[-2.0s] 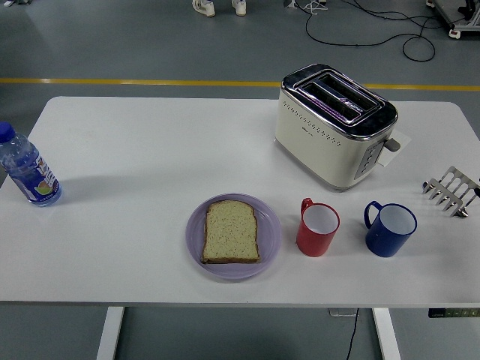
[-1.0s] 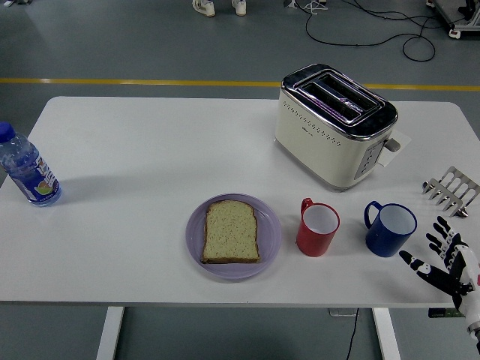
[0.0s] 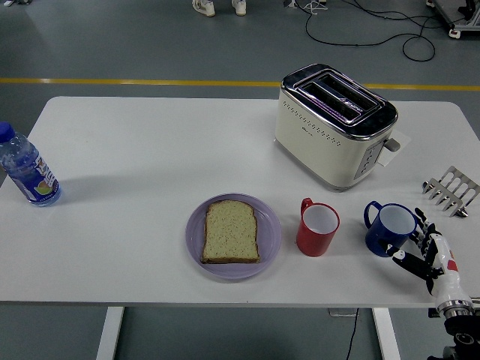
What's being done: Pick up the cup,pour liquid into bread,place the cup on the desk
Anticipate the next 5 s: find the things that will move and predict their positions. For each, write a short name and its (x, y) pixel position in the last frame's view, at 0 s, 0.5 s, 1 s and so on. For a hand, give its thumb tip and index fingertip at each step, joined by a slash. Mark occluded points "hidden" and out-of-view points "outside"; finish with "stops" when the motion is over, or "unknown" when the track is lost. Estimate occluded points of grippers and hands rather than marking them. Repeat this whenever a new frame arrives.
blue mug: (390, 229) (391, 228) (391, 227) (393, 224) (394, 221) (398, 219) (407, 216) (420, 197) (410, 164) (364, 154) (331, 162)
right robot hand: (379, 241)/(416, 209) (376, 235)/(415, 204) (371, 230)/(411, 200) (371, 225)/(412, 197) (373, 221)/(409, 196) (379, 215)/(409, 196) (389, 209)/(421, 197) (401, 190)/(436, 178) (388, 160)/(424, 140) (337, 158)/(373, 123) (312, 182)/(329, 137)

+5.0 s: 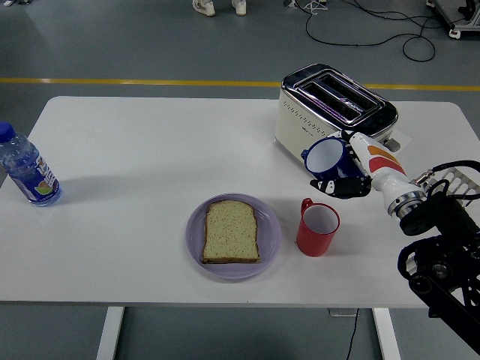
blue mug: (331, 162) (308, 164) (282, 170) (271, 175) (272, 181) (268, 179) (280, 153) (330, 123) (398, 118) (429, 149) (425, 182)
right robot hand: (312, 182)/(329, 137) (295, 189)/(301, 139) (276, 196)/(269, 147) (271, 200)/(252, 152) (276, 204)/(248, 162) (272, 201)/(243, 161) (276, 178)/(262, 131) (310, 143)/(326, 93) (370, 126)/(408, 86) (403, 150)/(448, 126) (400, 181)/(441, 159)

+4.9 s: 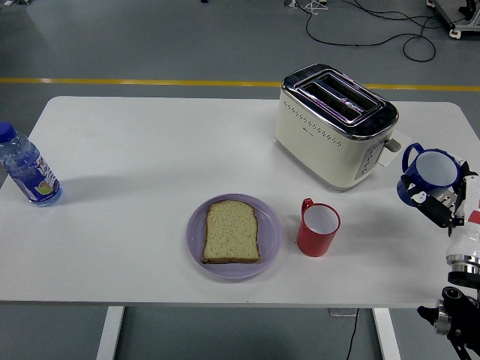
blue mug: (428, 177) (412, 200) (407, 213) (404, 218) (396, 220) (393, 222) (393, 223) stops
right robot hand: (403, 177)/(445, 155) (389, 198)/(424, 175) (384, 211)/(417, 185) (381, 216)/(416, 189) (373, 217)/(407, 189) (370, 220)/(410, 188) (370, 222)/(414, 188) (369, 226)/(412, 191) (370, 222)/(413, 184) (385, 201)/(435, 163) (427, 181)/(443, 145)

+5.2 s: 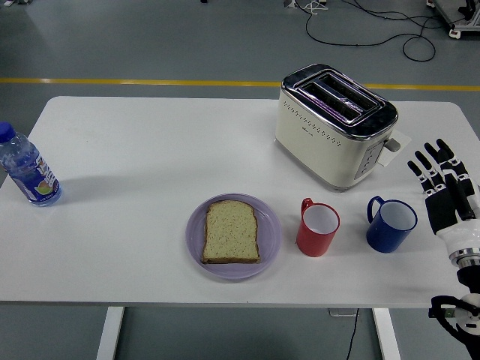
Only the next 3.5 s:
right robot hand: (448, 175)/(439, 140) (462, 179)/(450, 148) (468, 176)/(456, 146) (471, 177)/(458, 147) (467, 179)/(453, 151) (465, 182)/(451, 154) (467, 182)/(454, 155) (469, 180)/(456, 153)

